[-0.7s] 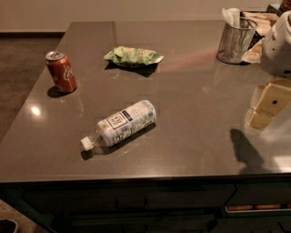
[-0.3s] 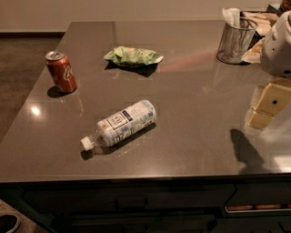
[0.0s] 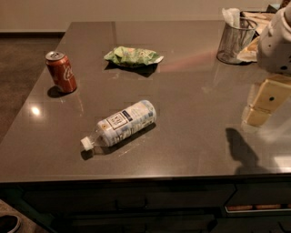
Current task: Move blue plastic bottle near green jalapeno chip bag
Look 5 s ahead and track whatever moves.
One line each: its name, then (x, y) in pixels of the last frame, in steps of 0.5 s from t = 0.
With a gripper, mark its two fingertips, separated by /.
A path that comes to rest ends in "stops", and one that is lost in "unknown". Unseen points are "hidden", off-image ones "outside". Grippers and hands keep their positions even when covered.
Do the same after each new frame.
plastic bottle with blue label: (122, 125) (122, 125) (122, 125) (122, 125) (122, 125) (122, 125) (122, 125) (122, 125) (122, 120) (123, 112) (126, 101)
robot gripper: (249, 130)/(239, 57) (223, 128)/(209, 57) (197, 131)/(178, 60) (175, 140)/(154, 68) (158, 144)/(137, 76) (143, 147)/(123, 83) (128, 149)/(110, 91) (124, 150)/(112, 98) (123, 140)/(115, 103) (123, 127)/(119, 103) (124, 113)/(122, 94)

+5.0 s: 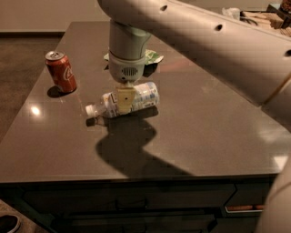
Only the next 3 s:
plastic bottle with blue label: (126, 101) (127, 91) (129, 81) (133, 74) (141, 71) (147, 69) (145, 68)
robot gripper: (124, 113)/(122, 94) (125, 102)/(123, 84) (126, 91)/(125, 74) (129, 83)/(129, 67) (137, 79)/(136, 63) (142, 78)/(141, 59) (140, 81)/(140, 53)

